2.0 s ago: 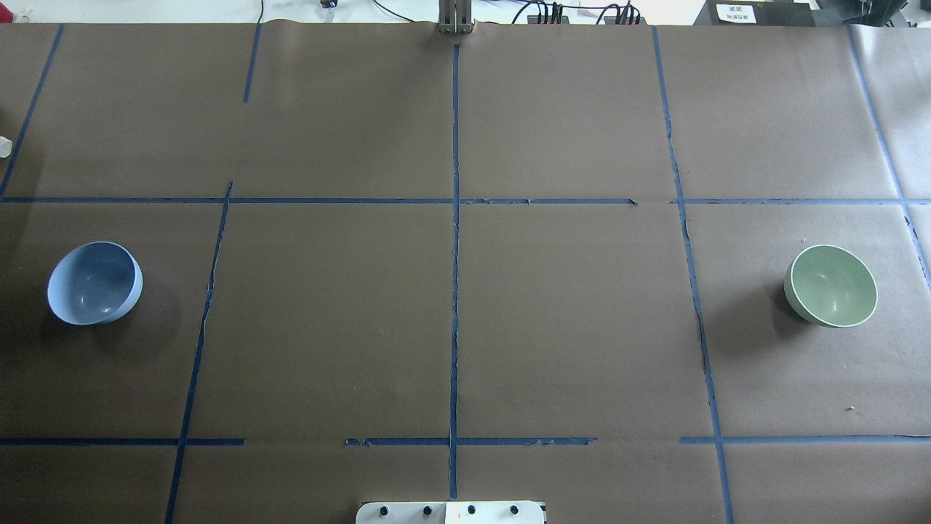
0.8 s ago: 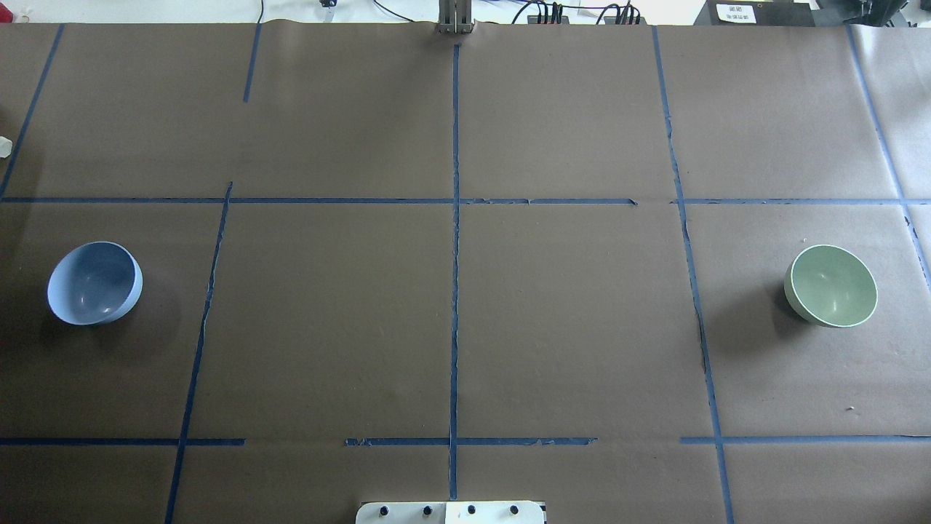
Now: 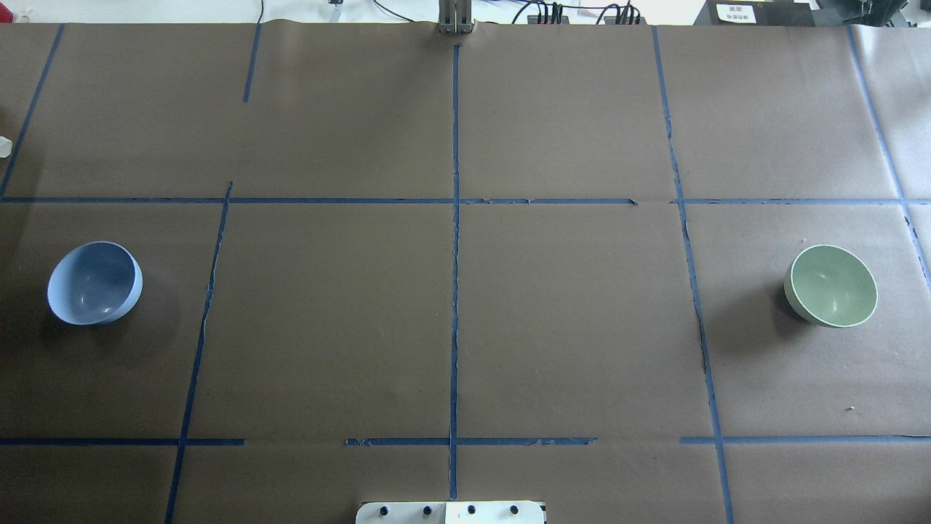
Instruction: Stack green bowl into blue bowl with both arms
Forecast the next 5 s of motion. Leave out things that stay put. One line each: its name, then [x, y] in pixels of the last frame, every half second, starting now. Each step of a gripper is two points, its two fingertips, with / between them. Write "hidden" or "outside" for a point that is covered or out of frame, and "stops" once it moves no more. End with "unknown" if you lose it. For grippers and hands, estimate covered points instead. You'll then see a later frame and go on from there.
blue bowl: [95, 284] [95, 284] [95, 284] [95, 284] [108, 286] [208, 243] [325, 242] [438, 268] [451, 279] [454, 288] [453, 288]
robot's left gripper: outside outside/[31, 262] [33, 299]/[85, 289] [51, 301]/[85, 294] [79, 299]/[82, 298] [170, 252]/[173, 251] [335, 274]/[337, 273] [401, 290]/[404, 289] [414, 301]/[418, 299] [411, 305]/[424, 300] [375, 291]/[425, 268]

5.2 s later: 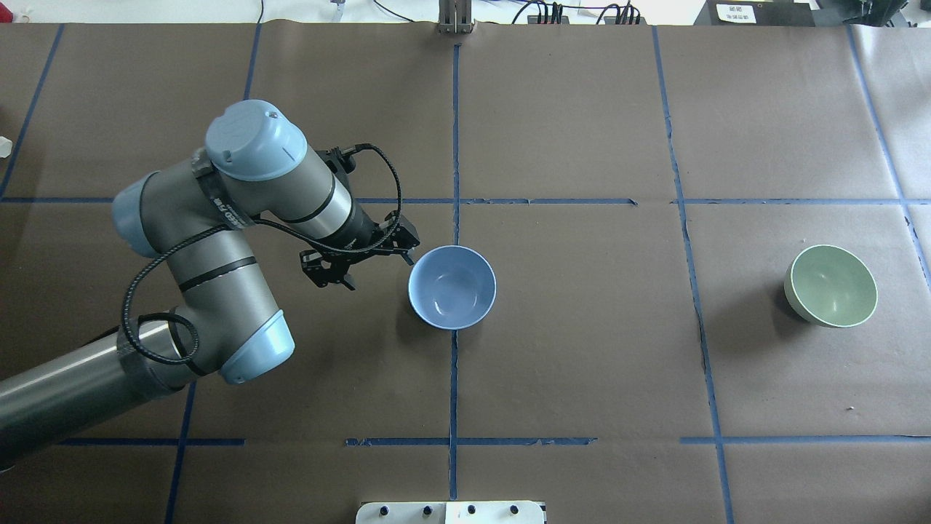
green bowl: [831, 285] [831, 285] [831, 285] [831, 285] [829, 284] [811, 272] [792, 259] [713, 213] [558, 214] [469, 252] [442, 275]
robot's left gripper: [356, 284]/[409, 262] [270, 268]/[330, 253] [198, 251]/[258, 233] [192, 250]/[251, 231] [192, 250]/[251, 231] [192, 250]/[251, 231] [191, 249]/[251, 230] [174, 250]/[234, 233] [121, 238]/[184, 227] [90, 238]/[153, 229] [85, 240]/[148, 231]
robot's right gripper: outside outside [887, 260]/outside [857, 289]/[906, 293] [843, 304]/[888, 306] [848, 302]/[856, 302] [821, 275]/[822, 276] [718, 219]/[719, 220] [587, 225]/[589, 226] [486, 277]/[488, 278] [476, 289]/[479, 290]

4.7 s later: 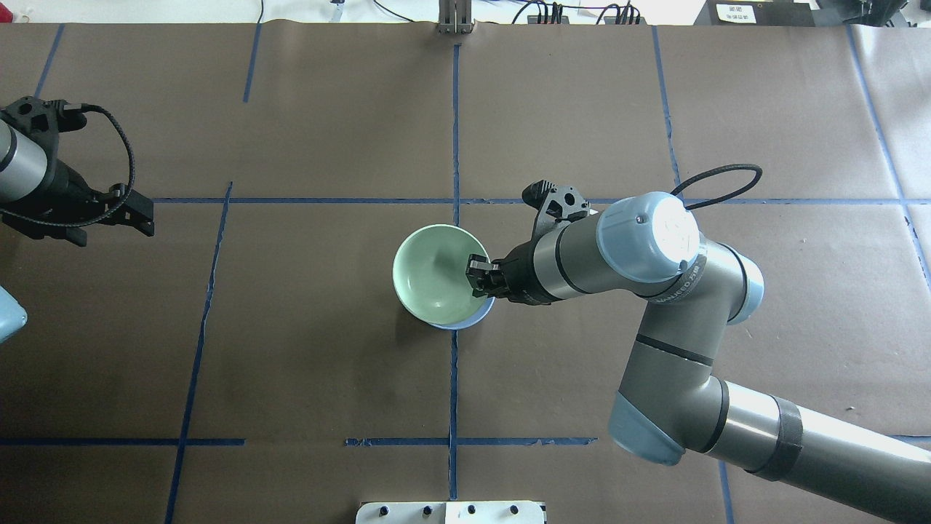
robot's left gripper: [87, 239]/[150, 230] [85, 240]/[148, 231] [85, 240]/[148, 231] [85, 240]/[148, 231] [82, 237]/[145, 228] [14, 224]/[79, 218] outside outside outside outside outside
robot's right gripper: [477, 287]/[479, 288] [478, 286]/[480, 287] [480, 285]/[483, 286] [471, 278]/[497, 287] [488, 240]/[539, 261] [580, 207]/[640, 208] [750, 181]/[807, 170] outside outside outside outside

